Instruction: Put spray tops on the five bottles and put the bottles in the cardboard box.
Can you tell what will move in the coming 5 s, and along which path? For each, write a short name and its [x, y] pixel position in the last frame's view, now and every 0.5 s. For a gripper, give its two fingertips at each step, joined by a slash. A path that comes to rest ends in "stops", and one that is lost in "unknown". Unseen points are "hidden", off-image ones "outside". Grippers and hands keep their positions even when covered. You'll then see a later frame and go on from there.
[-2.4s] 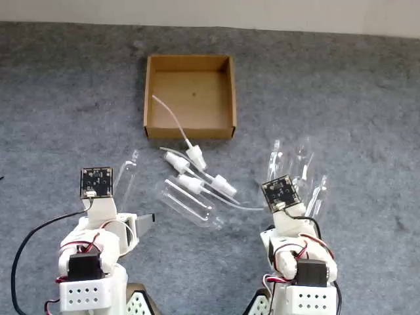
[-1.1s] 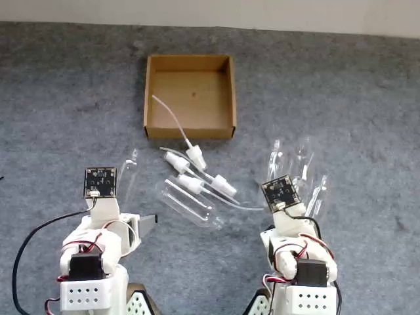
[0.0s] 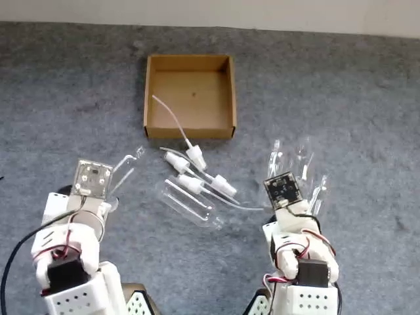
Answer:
white spray top with tube: [184, 137] [184, 137] [184, 137] [184, 137] [186, 136] [194, 132] [197, 130] [197, 130] [196, 132] hidden hidden
left gripper: [82, 213]/[105, 218] [126, 182]/[157, 191] [167, 146]/[205, 159] [179, 151]/[212, 157] [184, 156]/[216, 160] [170, 143]/[187, 147] [123, 137]/[135, 141] [147, 140]/[165, 148] [184, 147]/[200, 153] [154, 160]/[170, 164] [100, 178]/[122, 180]
right gripper: [289, 220]/[299, 217] [304, 207]/[316, 207] [315, 196]/[330, 198] [316, 195]/[331, 198] [317, 195]/[332, 197] [316, 193]/[331, 196] [313, 193]/[329, 195] stops

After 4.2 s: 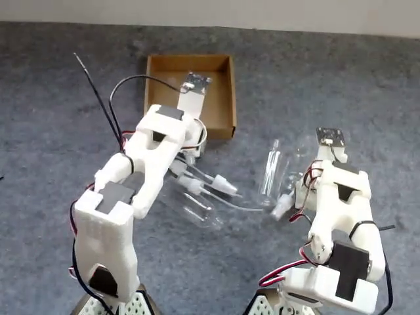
white spray top with tube: [195, 133] hidden hidden hidden hidden [10, 173] [14, 177] [25, 172] [36, 166] [45, 162] [45, 164]
left gripper: [186, 150]/[198, 154] [132, 168]/[151, 170] [79, 186]/[103, 186] [30, 196]/[59, 194] [3, 180]/[33, 175] outside [4, 191]/[13, 203] [20, 179]/[28, 192] [35, 167]/[44, 181] [47, 157]/[57, 174] [49, 157]/[64, 182]

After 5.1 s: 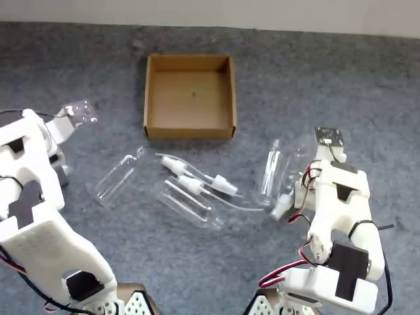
white spray top with tube: [45, 164] hidden hidden [39, 167] [39, 168] [40, 173] [40, 176] [39, 177] [39, 177] [47, 186] hidden
left gripper: [50, 158]/[66, 186] [54, 160]/[72, 177] [55, 161]/[73, 171] [44, 156]/[57, 174] [47, 158]/[57, 177] [47, 160]/[68, 176] [38, 157]/[59, 176] [45, 161]/[63, 180] [48, 165]/[62, 179] [50, 171]/[72, 168] [46, 167]/[75, 182]

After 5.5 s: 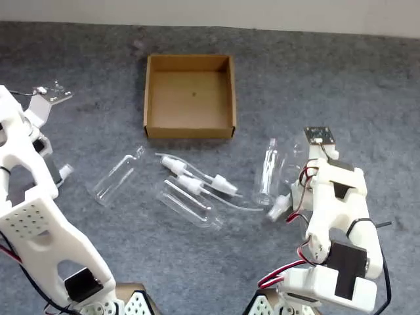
left gripper: [35, 166]/[59, 183] [24, 169]/[47, 178] [12, 171]/[38, 171] [0, 168]/[39, 159] [0, 169]/[27, 163] outside outside [0, 169]/[25, 159] [0, 169]/[18, 159] outside outside
right gripper: [308, 193]/[324, 193] [308, 193]/[324, 193] [308, 193]/[324, 193] [308, 193]/[324, 193] [308, 193]/[324, 193] [308, 193]/[324, 193] [308, 193]/[324, 193] [308, 193]/[324, 193] [308, 196]/[322, 196] [306, 203]/[320, 203] [305, 211]/[317, 210]

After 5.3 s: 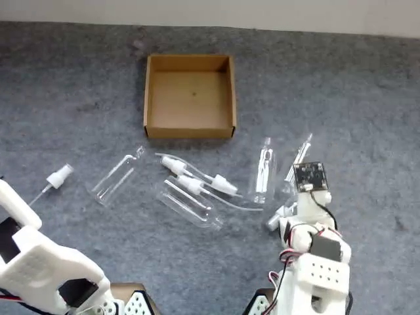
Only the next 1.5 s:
right gripper: [304, 215]/[316, 215] [303, 219]/[314, 218] [301, 222]/[313, 221] [301, 224]/[312, 224]

